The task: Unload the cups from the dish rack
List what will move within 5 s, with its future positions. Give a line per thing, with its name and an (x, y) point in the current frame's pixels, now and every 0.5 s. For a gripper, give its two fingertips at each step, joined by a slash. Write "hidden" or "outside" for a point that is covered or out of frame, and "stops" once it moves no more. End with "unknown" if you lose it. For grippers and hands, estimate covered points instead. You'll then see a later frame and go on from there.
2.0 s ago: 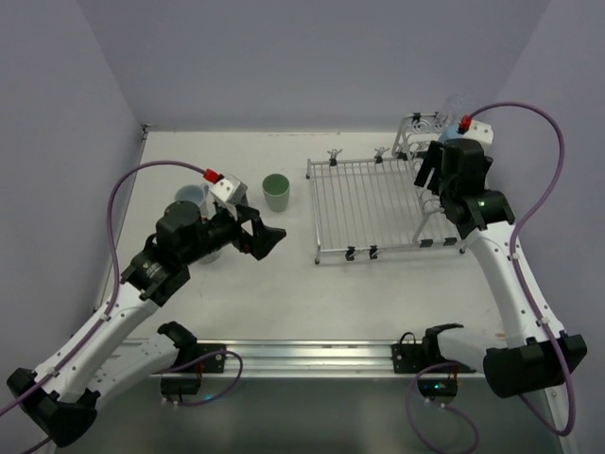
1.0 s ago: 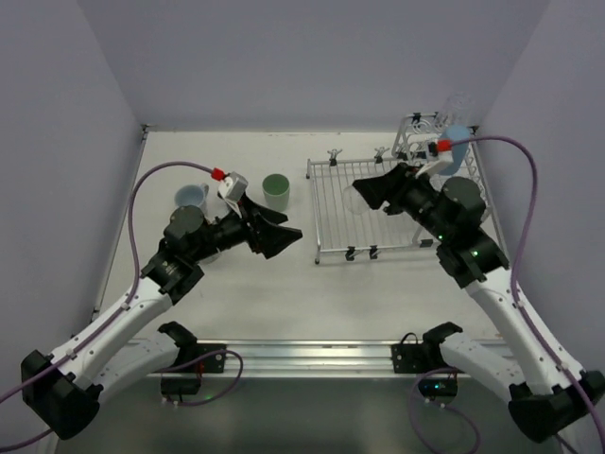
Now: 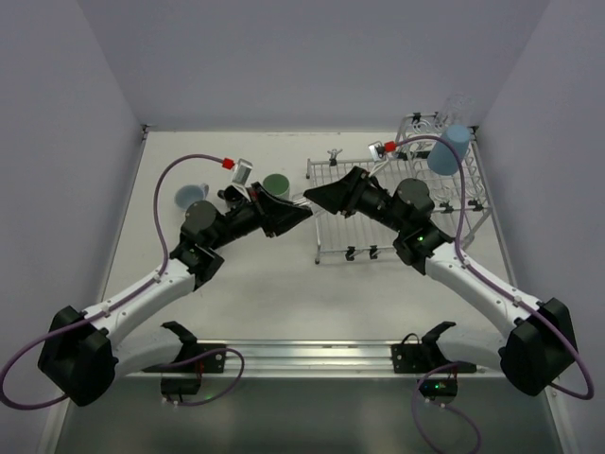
small clear glass: (305, 203) (289, 192) (247, 237) (237, 246) stops
robot's left gripper: (309, 208)/(311, 210) (289, 201)/(290, 202) (246, 254)/(247, 254) (249, 255)/(249, 255) (244, 251)/(248, 253) (231, 240)/(252, 251) (233, 176)/(270, 186) (249, 198)/(279, 217) (254, 199)/(282, 218) (255, 200)/(283, 218) (259, 201)/(287, 220)
robot's right gripper: (305, 192)/(312, 192) (303, 202)/(319, 200) (324, 213)/(346, 208) (325, 215)/(348, 209) (327, 215)/(351, 209) (333, 210)/(359, 202) (390, 154)/(431, 152) (440, 116)/(483, 126) (438, 127)/(478, 136) (440, 134)/(468, 141) (442, 129)/(471, 137)

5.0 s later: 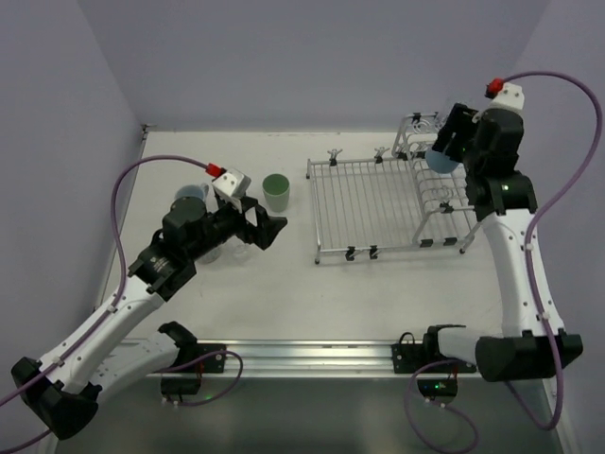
blue plastic cup: (447, 148) (357, 182) (338, 189) (326, 179) (300, 163) (259, 172) (256, 162) (253, 168) (271, 185) (276, 190) (280, 199)
green plastic cup: (276, 192) (276, 192) (276, 192) (276, 192) (275, 192) (272, 192) (260, 188) (251, 180) hidden (244, 178) (243, 176)
robot's left gripper: (258, 200)/(286, 219) (285, 193)/(304, 211) (313, 196)/(323, 204) (323, 200)/(324, 201) (293, 141)/(293, 141) (271, 178)/(271, 179) (272, 169)/(272, 169) (269, 174)/(270, 174) (282, 193)/(283, 193) (289, 200)/(290, 200) (285, 205)/(289, 207)
robot's right gripper: (443, 131)/(472, 139) (359, 167)/(373, 169) (342, 175)/(347, 175) (338, 175)/(343, 176) (331, 192)/(343, 194) (342, 212)/(359, 207) (340, 217)/(358, 213) stops

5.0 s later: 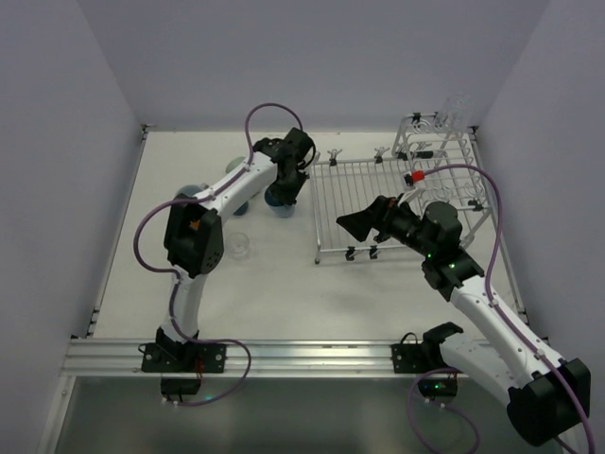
green plastic cup: (243, 176) (240, 178) (240, 178) (240, 178) (240, 178) (241, 179) (243, 179) (247, 170) (257, 154) (275, 151) (282, 169)
robot's left gripper: (284, 206)/(289, 208) (282, 188)/(298, 196) (242, 138)/(264, 139) (218, 148)/(236, 142) (221, 161)/(237, 155) (230, 168)/(240, 164) (238, 166)/(240, 165) (239, 158)/(241, 158) (258, 133)/(258, 133) (289, 137)/(289, 137) (294, 162)/(294, 162)

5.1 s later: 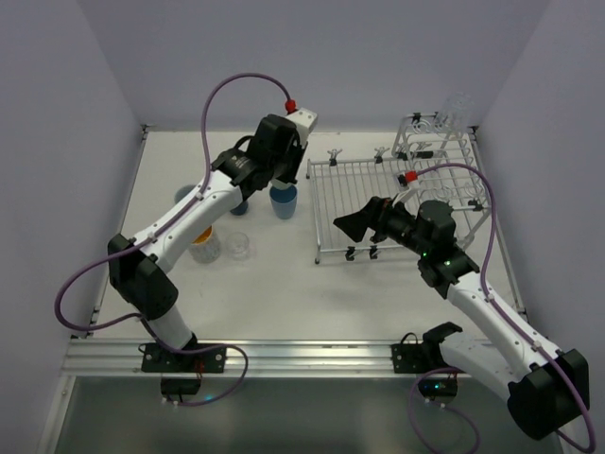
green plastic cup: (283, 172) (285, 183) (284, 188) stops
tall clear glass: (455, 113) (455, 113) (455, 113) (455, 113) (455, 113) (455, 113) (455, 113) (455, 113) (455, 111) (456, 109) (405, 145)
robot's left gripper: (294, 167)/(294, 167) (297, 179)/(297, 179) (293, 183)/(302, 187) (280, 166)/(311, 180) (248, 177)/(279, 196) (258, 208)/(285, 228) (259, 207)/(286, 227) (261, 208)/(288, 228) (261, 209)/(288, 228) (264, 210)/(290, 229) (274, 207)/(299, 226)
robot's right gripper: (335, 220)/(355, 216) (335, 220)/(355, 216) (336, 220)/(356, 215) (342, 213)/(364, 209) (413, 121)/(455, 127) (450, 91)/(492, 101) (448, 95)/(487, 104) (444, 98)/(481, 106) (439, 101)/(475, 108) (446, 94)/(474, 100) (440, 83)/(466, 93)

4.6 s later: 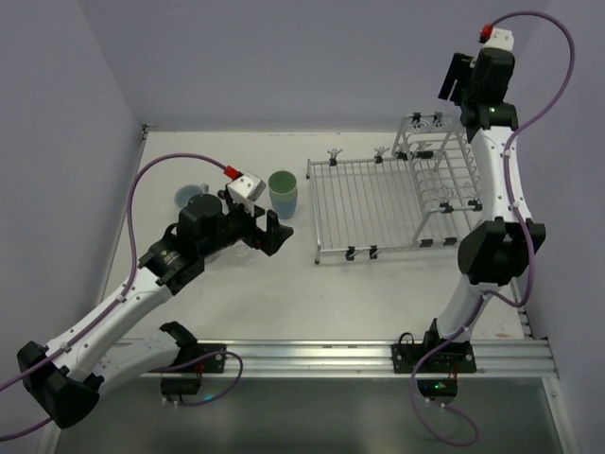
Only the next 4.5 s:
tall clear glass: (457, 107) (384, 159) (344, 188) (338, 189) (311, 180) (294, 202) (279, 232) (269, 252) stops
robot's left gripper: (265, 211)/(292, 230) (284, 200)/(306, 218) (321, 192)/(332, 199) (339, 200)/(342, 203) (319, 191)/(320, 191) (281, 248)/(282, 248) (275, 261)/(276, 262) (266, 250)/(286, 265) (261, 192)/(295, 208) (151, 182)/(192, 184)
robot's right gripper: (450, 84)/(479, 90) (401, 107)/(422, 113) (345, 169)/(353, 171) (343, 171)/(348, 174) (339, 186)/(350, 188) (348, 216)/(368, 210) (349, 220)/(370, 213) (349, 220)/(370, 213) (362, 214)/(385, 208) (433, 208)/(462, 206)

